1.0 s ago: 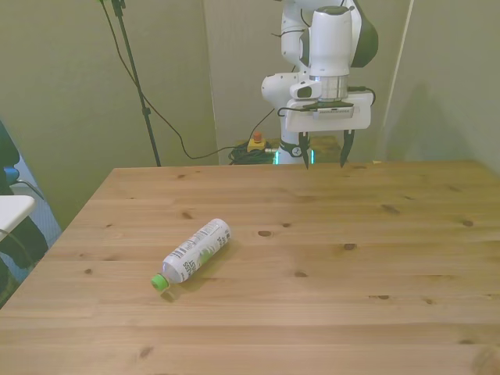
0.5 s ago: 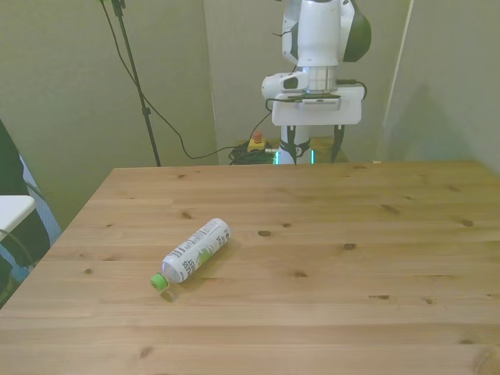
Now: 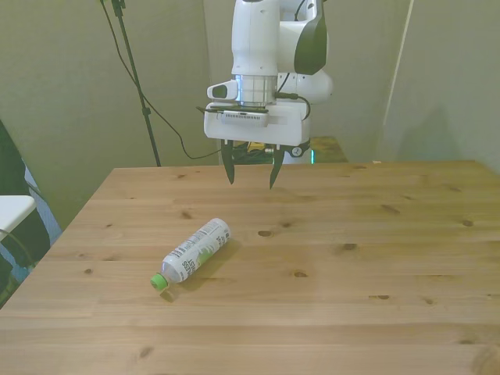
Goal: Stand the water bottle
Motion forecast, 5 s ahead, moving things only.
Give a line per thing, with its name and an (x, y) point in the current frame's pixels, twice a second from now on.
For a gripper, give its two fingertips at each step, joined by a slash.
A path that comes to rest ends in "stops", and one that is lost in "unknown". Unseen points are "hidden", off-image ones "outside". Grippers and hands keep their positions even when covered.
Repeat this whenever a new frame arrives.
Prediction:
white bottle with green cap: (194, 253) (194, 253) (194, 253) (194, 253) (194, 253) (194, 253) (194, 252) (205, 252) (218, 246) (235, 233) (249, 220)
gripper: (237, 177)/(272, 181) (206, 191)/(241, 199) (160, 224)/(194, 236) (142, 257)/(174, 273) (150, 272)/(181, 289) (151, 275)/(182, 292) (158, 278)/(175, 288) (171, 280)/(180, 285) (187, 257)/(196, 263) (203, 198)/(212, 204) (222, 198)/(232, 204)

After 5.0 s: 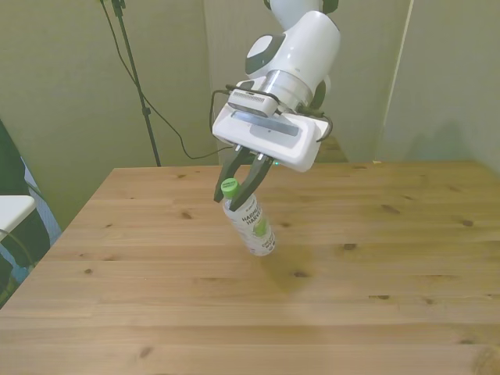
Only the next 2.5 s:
white bottle with green cap: (249, 220) (246, 237) (249, 246) (254, 243) stops
gripper: (222, 198)/(232, 204) (228, 213)/(237, 219) (229, 219)/(238, 226) (230, 222)/(248, 236) (229, 199)/(263, 218) (277, 178)/(316, 187)

